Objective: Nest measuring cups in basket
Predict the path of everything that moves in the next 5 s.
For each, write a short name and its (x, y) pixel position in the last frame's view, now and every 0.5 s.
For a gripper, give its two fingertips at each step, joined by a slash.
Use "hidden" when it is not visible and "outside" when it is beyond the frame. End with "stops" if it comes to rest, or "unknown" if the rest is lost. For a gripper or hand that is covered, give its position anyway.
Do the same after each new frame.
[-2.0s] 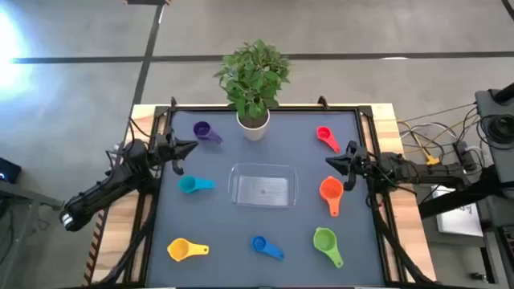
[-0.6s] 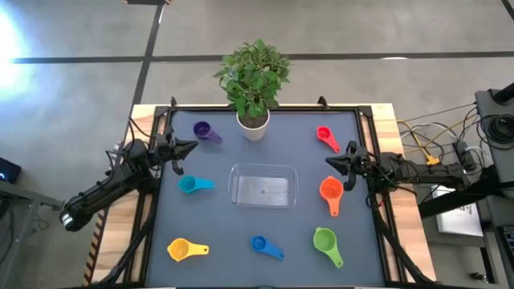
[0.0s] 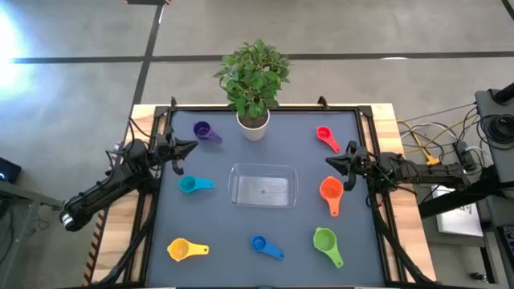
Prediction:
robot's right gripper: (323, 163)/(323, 162) (323, 162)/(323, 162) (323, 162)/(323, 162) (323, 162)/(323, 162) (323, 162)/(323, 162) (323, 162)/(323, 162) (323, 162)/(323, 162) (323, 161)/(323, 161) (326, 164)/(326, 164) (319, 177)/(319, 177) (327, 207)/(327, 206)

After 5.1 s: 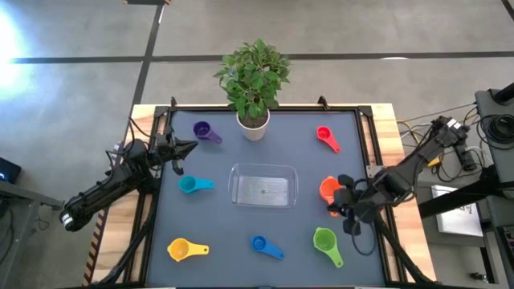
green measuring cup: (327, 245) (327, 245) (327, 245) (330, 217) (333, 194) (338, 190) (334, 190) stops
robot's left gripper: (199, 143)/(199, 143) (199, 143)/(199, 143) (199, 143)/(199, 143) (199, 143)/(199, 143) (199, 143)/(199, 143) (199, 143)/(199, 143) (199, 143)/(199, 143) (199, 143)/(199, 143) (199, 143)/(199, 143) (198, 142)/(198, 142) (181, 128)/(181, 128)
robot's right gripper: (327, 211)/(327, 210) (328, 226)/(329, 215) (327, 234)/(327, 225) (325, 222)/(325, 222) (341, 176)/(342, 176) (343, 179)/(343, 179) (340, 178)/(341, 176) (327, 174)/(331, 165) (316, 184)/(316, 176) (318, 199)/(317, 191) (318, 202)/(317, 194)

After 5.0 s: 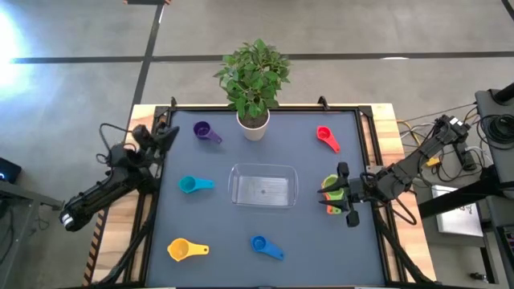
yellow measuring cup: (186, 250) (186, 250) (186, 250) (186, 250) (186, 250) (186, 250) (186, 250) (187, 247) (202, 233) (240, 210) (266, 195)
robot's left gripper: (181, 128)/(181, 128) (180, 125)/(180, 125) (201, 139)/(201, 139) (207, 193)/(207, 193) (196, 229)/(200, 240) (181, 229)/(187, 241) (174, 231)/(180, 240) (181, 239)/(183, 243) (192, 226)/(192, 226) (234, 194)/(234, 194) (262, 179)/(262, 179)
robot's right gripper: (318, 202)/(317, 194) (318, 201)/(317, 194) (319, 201)/(317, 193) (319, 201)/(318, 193) (319, 201)/(318, 193) (319, 201)/(318, 193) (319, 201)/(318, 194) (319, 201)/(318, 194) (318, 197)/(317, 190) (316, 197)/(315, 186) (301, 201)/(300, 185)

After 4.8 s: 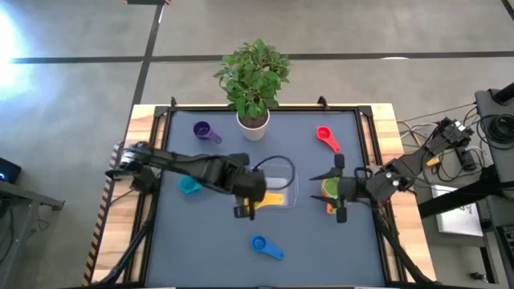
yellow measuring cup: (259, 200) (278, 188) (278, 186) (279, 185) (282, 182) (297, 173) (322, 167) (329, 177) (333, 181) (337, 185) (337, 188)
robot's left gripper: (252, 186)/(252, 186) (270, 175)/(270, 175) (270, 174)/(270, 174) (270, 174)/(270, 174) (268, 171)/(268, 174) (255, 148)/(257, 158) (245, 157)/(247, 165) (228, 153)/(231, 160) stops
robot's right gripper: (309, 196)/(308, 181) (292, 195)/(294, 178) (286, 189)/(287, 173) (286, 186)/(286, 179) (288, 185)/(289, 177) (308, 178)/(309, 171) (329, 175)/(332, 170) (335, 186)/(339, 182) (338, 192)/(343, 188) (343, 194)/(349, 191) (339, 198)/(350, 191)

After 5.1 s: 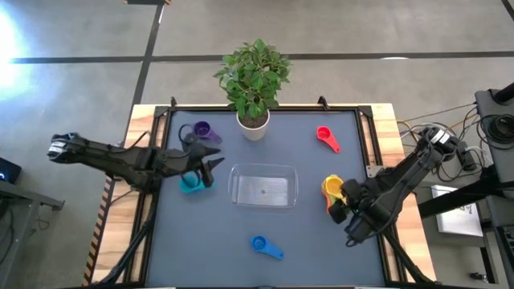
purple measuring cup: (206, 132) (206, 132) (206, 132) (206, 132) (206, 134) (216, 158) (242, 172) (251, 174) (255, 174) stops
robot's left gripper: (221, 150)/(224, 156) (207, 137)/(211, 141) (204, 136)/(207, 141) (202, 135)/(205, 139) (204, 140)/(204, 140) (217, 166)/(217, 166) (240, 179)/(240, 179) (252, 182)/(252, 182) stops
robot's right gripper: (336, 198)/(347, 190) (327, 197)/(336, 187) (326, 199)/(335, 189) (325, 200)/(334, 190) (321, 203)/(329, 192) (297, 205)/(303, 190) (276, 194)/(280, 178) (266, 185)/(271, 170) (261, 182)/(265, 168) (263, 180)/(265, 171) (264, 179)/(266, 172)

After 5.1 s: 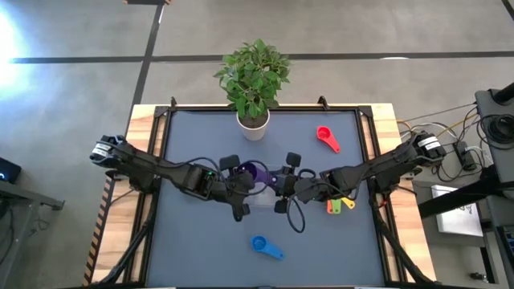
purple measuring cup: (256, 174) (258, 182) (260, 190) (260, 193) (259, 193) (259, 192) (262, 189) (270, 175) (277, 163) (282, 152) (284, 150)
robot's left gripper: (254, 184)/(254, 185) (245, 171)/(248, 182) (243, 173)/(246, 184) (250, 177)/(251, 185) (257, 181)/(256, 189) (262, 180)/(262, 188) (264, 182)/(264, 182) (270, 168)/(270, 168) (278, 150)/(278, 150) (282, 143)/(282, 143) (284, 143)/(284, 143)
robot's right gripper: (264, 178)/(266, 172) (279, 170)/(281, 165) (300, 176)/(300, 175) (299, 178)/(300, 174) (298, 179)/(301, 173) (298, 180)/(301, 174) (299, 181)/(301, 174) (305, 180)/(309, 174) (302, 180)/(307, 173) (279, 170)/(288, 159) (275, 161)/(282, 153)

